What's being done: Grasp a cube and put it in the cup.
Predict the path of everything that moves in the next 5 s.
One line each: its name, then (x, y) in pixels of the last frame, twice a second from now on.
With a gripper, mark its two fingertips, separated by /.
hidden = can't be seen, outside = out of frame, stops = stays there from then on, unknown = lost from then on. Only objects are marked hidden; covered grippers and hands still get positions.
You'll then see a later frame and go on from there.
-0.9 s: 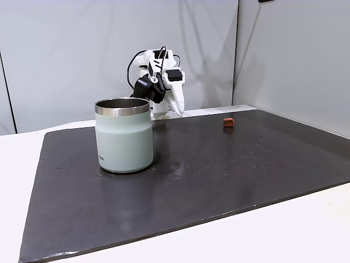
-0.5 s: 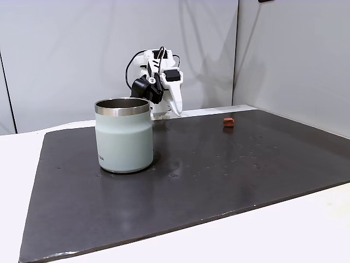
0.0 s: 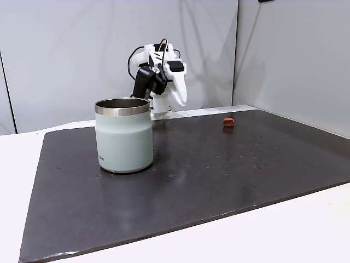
small red cube: (229, 122) (229, 122) (229, 122) (229, 122) (229, 122) (229, 122) (229, 122) (227, 122) (228, 115) (229, 95) (222, 77)
white robot gripper: (182, 106)/(184, 106) (213, 79)/(216, 77) (226, 91)/(230, 90) (225, 101)/(230, 100) (223, 106)/(234, 107) (222, 112)/(239, 114) (221, 121)/(238, 123) (221, 127)/(234, 127) (222, 118)/(234, 119) (223, 98)/(237, 98) (217, 79)/(228, 79)

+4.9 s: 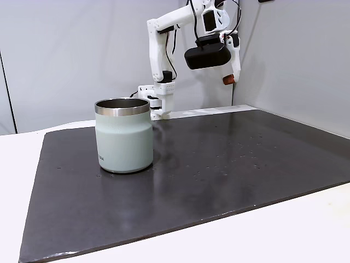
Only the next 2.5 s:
small red cube: (229, 79) (193, 69) (155, 76) (117, 87) (119, 93) hidden
white robot gripper: (224, 82)/(236, 82) (188, 70)/(197, 70) (152, 76)/(157, 77) (116, 86)/(116, 89) (119, 91)/(118, 94) (119, 91)/(117, 99)

